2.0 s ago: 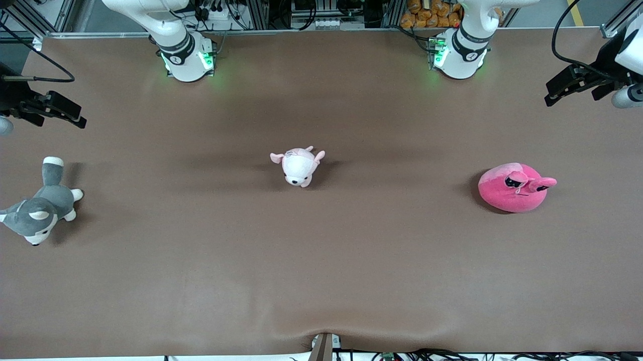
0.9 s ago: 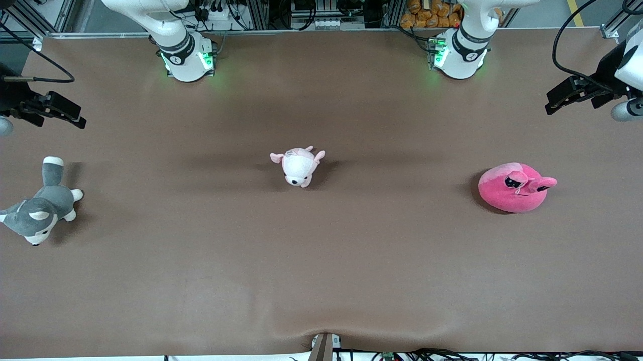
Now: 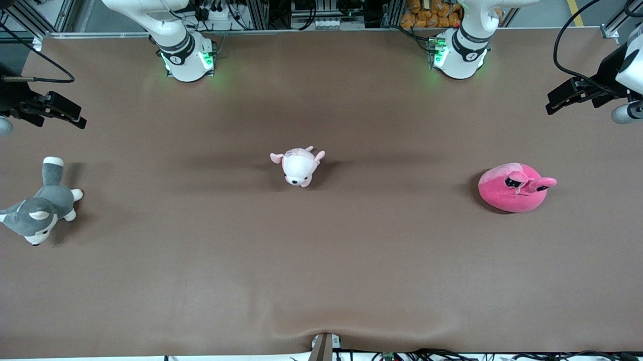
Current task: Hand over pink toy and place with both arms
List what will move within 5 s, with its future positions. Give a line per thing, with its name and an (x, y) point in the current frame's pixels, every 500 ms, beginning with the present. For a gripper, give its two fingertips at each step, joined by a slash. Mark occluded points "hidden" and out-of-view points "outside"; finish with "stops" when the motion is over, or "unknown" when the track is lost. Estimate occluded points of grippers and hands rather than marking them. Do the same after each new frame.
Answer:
robot's left gripper: (551, 115)/(594, 107) (550, 118)/(593, 110) (552, 127)/(592, 118) (561, 150)/(596, 135) (578, 166)/(608, 148) (567, 177)/(588, 152) (549, 184)/(564, 157) (542, 191)/(551, 163) (543, 192)/(551, 165) (538, 187)/(541, 174) (526, 177)/(528, 173)

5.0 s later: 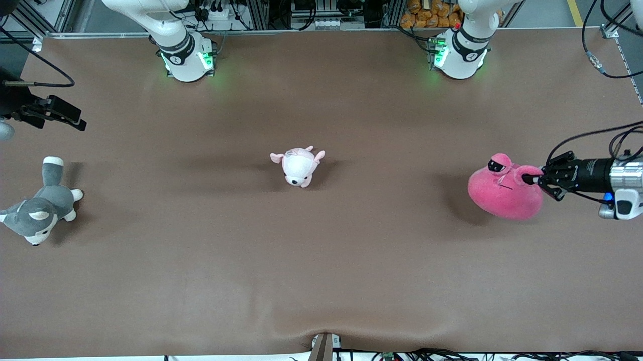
pink plush toy: (505, 190) (488, 171) (452, 153) (421, 145) (391, 146) (379, 152) (374, 153) (372, 153) (368, 154) (357, 161) (320, 180)
robot's left gripper: (526, 178)/(527, 175) (509, 157)/(511, 154) (465, 137)/(467, 133) (437, 128)/(439, 125) (394, 133)/(396, 129) (378, 137)/(379, 133) (378, 137)/(379, 133) (379, 138)/(379, 134) (371, 136)/(372, 132) (372, 137)/(372, 133) (379, 152)/(383, 129)
robot's right gripper: (44, 125)/(83, 127) (45, 125)/(84, 127) (79, 146)/(117, 148) (150, 172)/(185, 177) (203, 160)/(232, 167) (248, 138)/(270, 156) (315, 124)/(332, 150) (341, 121)/(356, 146) (351, 128)/(360, 143) (351, 139)/(353, 143) (319, 167)/(320, 170)

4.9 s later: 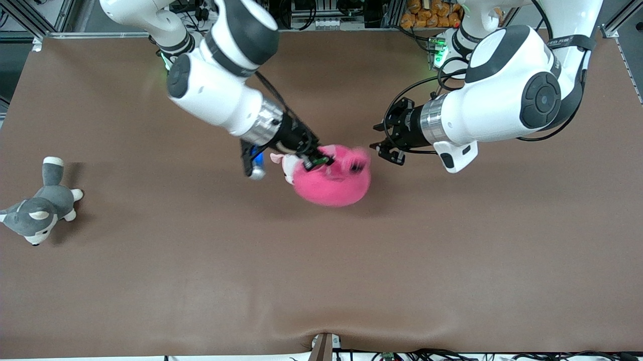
pink plush toy: (332, 176) (281, 190) (230, 186) (180, 182) (165, 183) (169, 186) stops
robot's left gripper: (374, 145)/(377, 129) (403, 155)/(416, 120) (442, 150)/(464, 121) (475, 149)/(508, 131) (500, 149)/(539, 142) (505, 136)/(543, 131) (505, 146)/(542, 137) (566, 144)/(607, 135) (584, 144)/(627, 138) (579, 137)/(624, 132) (558, 133)/(603, 130)
robot's right gripper: (332, 158)/(333, 162) (272, 174)/(273, 177) (179, 176)/(181, 179) (139, 167)/(140, 170) (148, 173)/(149, 175) (146, 180)/(150, 185) (115, 186)/(134, 199) (86, 176)/(115, 181) (50, 142)/(88, 143) (47, 126)/(84, 130) (45, 124)/(83, 129)

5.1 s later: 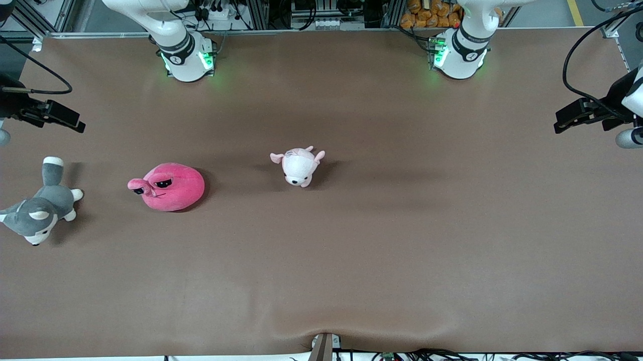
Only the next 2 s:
robot's left gripper: (559, 134)/(605, 130) (559, 122)/(603, 118) (540, 120)/(582, 117) (542, 119)/(583, 115) (545, 117)/(587, 113)

